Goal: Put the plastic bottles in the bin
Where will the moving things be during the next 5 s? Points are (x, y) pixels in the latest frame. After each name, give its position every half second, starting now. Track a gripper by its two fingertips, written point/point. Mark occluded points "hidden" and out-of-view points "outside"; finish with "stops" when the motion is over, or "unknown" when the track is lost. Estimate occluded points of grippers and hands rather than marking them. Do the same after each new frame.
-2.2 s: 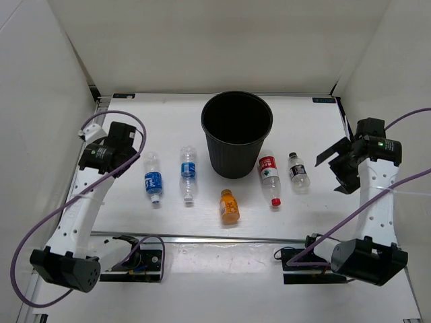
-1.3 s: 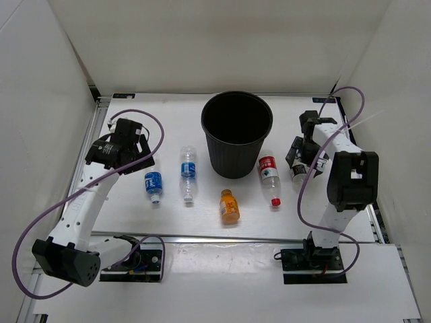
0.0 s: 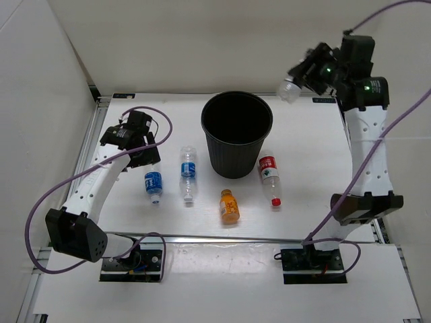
small clear bottle with black label: (297, 81) (243, 113) (231, 137) (237, 140) (240, 145) hidden hidden hidden hidden hidden hidden
clear bottle with wide blue label: (153, 178) (153, 178) (153, 178) (153, 175) (153, 138) (175, 83) (223, 89) (246, 133) (237, 143) stops
clear bottle with red label: (270, 178) (270, 178) (270, 178) (270, 178) (270, 178) (270, 178) (270, 178) (270, 178) (270, 177) (274, 174) (293, 125)
robot's left gripper: (127, 169)/(152, 162) (128, 168)/(152, 161) (137, 179)/(158, 169) (147, 181)/(163, 175) (145, 147)/(161, 138) (157, 74)/(169, 61) (217, 93)/(230, 84) (186, 95)/(207, 86) (146, 136)/(168, 124) (139, 142)/(161, 129) (138, 153)/(158, 139)
robot's right gripper: (289, 72)/(300, 81) (235, 84)/(252, 94) (254, 78)/(272, 87) (257, 83)/(274, 92) (257, 91)/(274, 102) (278, 96)/(298, 111) (301, 113)/(319, 133) (291, 162)/(310, 178) (267, 167)/(285, 179) (265, 174)/(275, 178) (295, 120)/(305, 128)

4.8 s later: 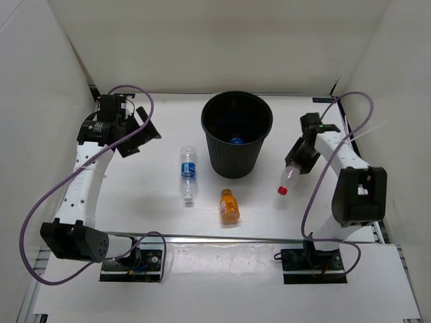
slim clear bottle with blue label: (189, 174) (189, 174) (189, 174) (189, 174) (187, 180) (177, 115) (212, 88) (234, 93) (245, 111) (256, 128) (257, 128)
clear bottle with red label: (294, 169) (292, 70) (231, 103) (231, 122) (226, 128) stops
robot's left gripper: (138, 149)/(159, 136) (142, 156)/(162, 141) (152, 160)/(170, 146) (181, 162)/(200, 153) (182, 179)/(194, 175) (167, 123)/(181, 116) (211, 68)/(223, 61) (230, 82)/(245, 71) (193, 91)/(213, 86) (137, 145)/(159, 134) (129, 171)/(151, 158)
robot's right gripper: (287, 166)/(298, 173) (281, 68)/(290, 76) (240, 76)/(259, 87) (276, 67)/(299, 76) (283, 80)/(307, 89) (282, 85)/(306, 95) (288, 92)/(312, 103) (295, 103)/(320, 115) (275, 139)/(299, 142) (226, 191)/(245, 178) (227, 222)/(245, 206)

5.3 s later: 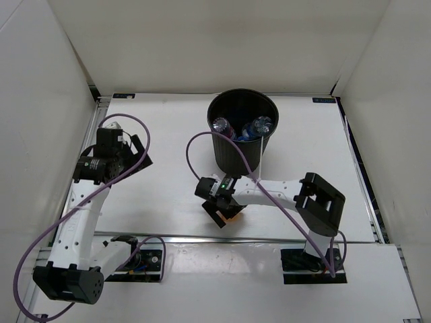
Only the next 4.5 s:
orange bottle: (229, 207) (225, 201) (218, 198) (213, 193) (216, 194) (222, 197) (219, 191) (225, 139) (245, 104) (238, 123)
robot's left gripper: (127, 173)/(150, 161) (127, 177)/(150, 166) (125, 180)/(148, 169) (125, 183)/(148, 173) (124, 186)/(148, 175) (124, 186)/(148, 175) (123, 186)/(147, 175) (120, 184)/(144, 173) (121, 179)/(145, 168) (122, 177)/(145, 165)
robot's right gripper: (226, 222)/(243, 206) (217, 213)/(236, 199) (213, 213)/(231, 198) (189, 184)/(210, 173) (202, 190)/(222, 180) (214, 198)/(234, 189) (221, 207)/(235, 199) (217, 117)/(237, 113) (229, 98)/(247, 98) (241, 95)/(266, 98)

